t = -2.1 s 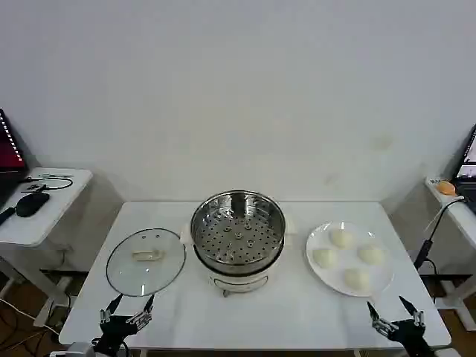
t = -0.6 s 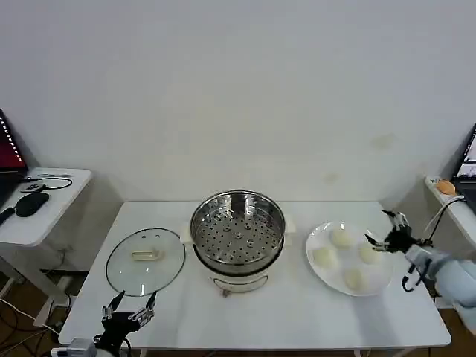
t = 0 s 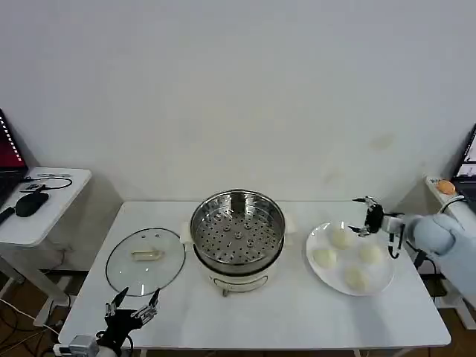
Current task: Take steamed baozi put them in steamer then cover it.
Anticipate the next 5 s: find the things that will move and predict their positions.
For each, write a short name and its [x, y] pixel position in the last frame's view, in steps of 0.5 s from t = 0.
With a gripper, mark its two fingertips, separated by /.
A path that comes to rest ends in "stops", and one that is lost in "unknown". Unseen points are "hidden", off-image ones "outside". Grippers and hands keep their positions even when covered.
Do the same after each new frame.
white steamed baozi: [341, 238] [341, 238] [341, 238] [341, 238] [341, 238] [339, 237] [340, 236] [338, 219] [319, 193] [280, 180] [249, 186]
robot's right gripper: [343, 227]/[345, 204] [342, 236]/[338, 215] [348, 243]/[341, 223] [350, 247]/[343, 228] [343, 249]/[337, 230] [341, 247]/[337, 231] [343, 244]/[339, 230] [339, 223]/[333, 208] [314, 196]/[306, 181] [275, 186]/[264, 171] [247, 198]/[233, 186]

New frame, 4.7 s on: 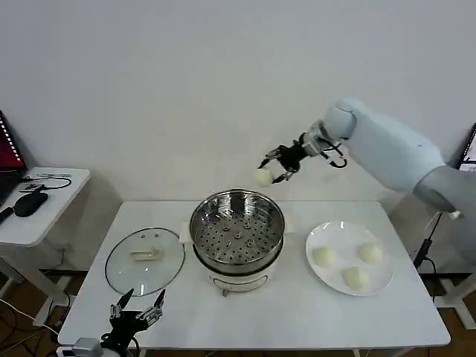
white steamed baozi: [263, 177] [239, 193] [239, 202] [239, 210] [239, 214] stops
robot's right gripper: [260, 188]/[247, 175] [246, 205]/[230, 195] [246, 214]/[230, 206] [248, 218]/[232, 211] [250, 222]/[229, 213] [248, 217]/[227, 207] [255, 202]/[236, 187] [285, 187]/[269, 168] [309, 208]/[296, 187] [330, 233]/[317, 213] [336, 248]/[323, 228]

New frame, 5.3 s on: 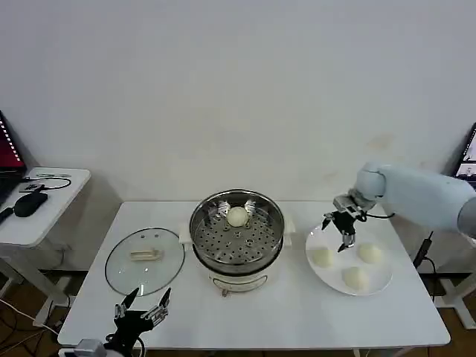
white steamed baozi: [324, 257] [324, 257] [324, 257] [323, 256] [324, 251] [321, 237] [310, 212] [276, 201] [248, 200] [229, 214] [220, 223]
robot's right gripper: [334, 256]/[321, 237] [332, 264]/[320, 244] [328, 266]/[316, 247] [328, 267]/[319, 251] [331, 264]/[321, 249] [325, 244]/[316, 228] [313, 218]/[303, 200] [273, 208]/[265, 190] [246, 212]/[239, 194] [228, 226]/[222, 207] [219, 234]/[213, 216]

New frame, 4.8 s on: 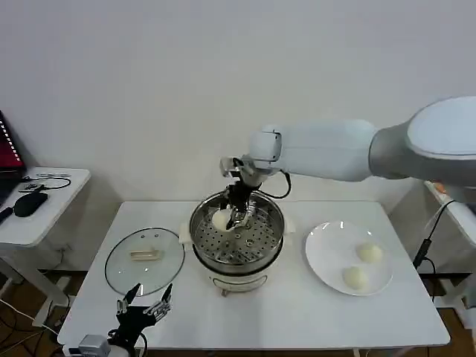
white steamed baozi: [222, 220] [217, 227] [213, 231] stops
robot's left gripper: [142, 279]/[170, 279] [143, 278]/[171, 278] [144, 277]/[171, 277] [142, 278]/[170, 278] [139, 280]/[167, 279] [137, 281]/[165, 280] [134, 283]/[163, 282] stops
robot's right gripper: [222, 232]/[216, 214] [217, 237]/[212, 219] [214, 242]/[208, 222] [218, 236]/[212, 215] [257, 226]/[249, 204] [323, 237]/[309, 214] [359, 257]/[343, 234] [370, 271]/[355, 249] [370, 280]/[356, 258] [364, 288]/[350, 266] [361, 290]/[348, 268]

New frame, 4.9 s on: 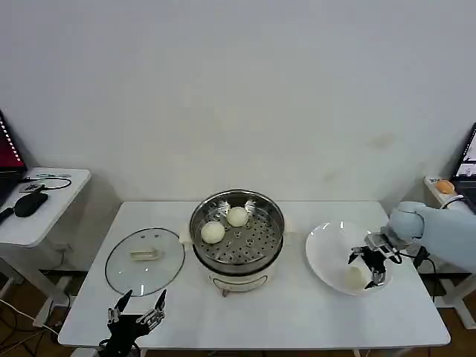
white steamed baozi: [356, 278] [356, 278] [354, 274] [341, 236] [315, 202] [271, 193] [254, 209] [238, 226] [235, 239] [234, 245] [235, 251]
robot's right gripper: [362, 290]/[348, 269] [360, 289]/[351, 272] [358, 281]/[348, 265] [345, 241]/[335, 226] [317, 209]/[304, 194] [277, 201]/[262, 188] [257, 216]/[238, 207] [249, 233]/[229, 228] [247, 244]/[227, 242] [246, 248]/[226, 248] [246, 255]/[226, 255]

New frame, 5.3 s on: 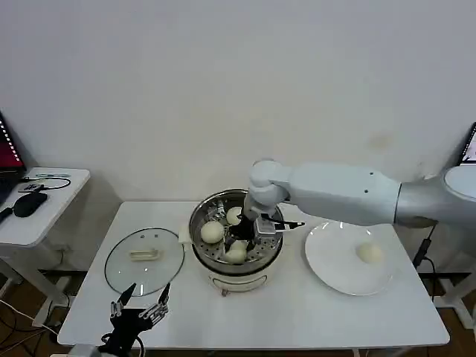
white steamed baozi: [370, 253] [370, 253] [370, 253] [370, 253] [370, 253] [370, 253] [370, 253] [370, 253] [370, 253] [369, 248] [366, 237]
robot's right gripper: [250, 257]/[225, 256] [250, 244]/[224, 241] [266, 228]/[242, 218] [305, 220]/[286, 203] [350, 232]/[333, 212] [372, 244]/[357, 224] [378, 254]/[364, 235] [379, 261]/[366, 242] [377, 264]/[365, 248] [377, 262]/[366, 245] [369, 248]/[359, 230]

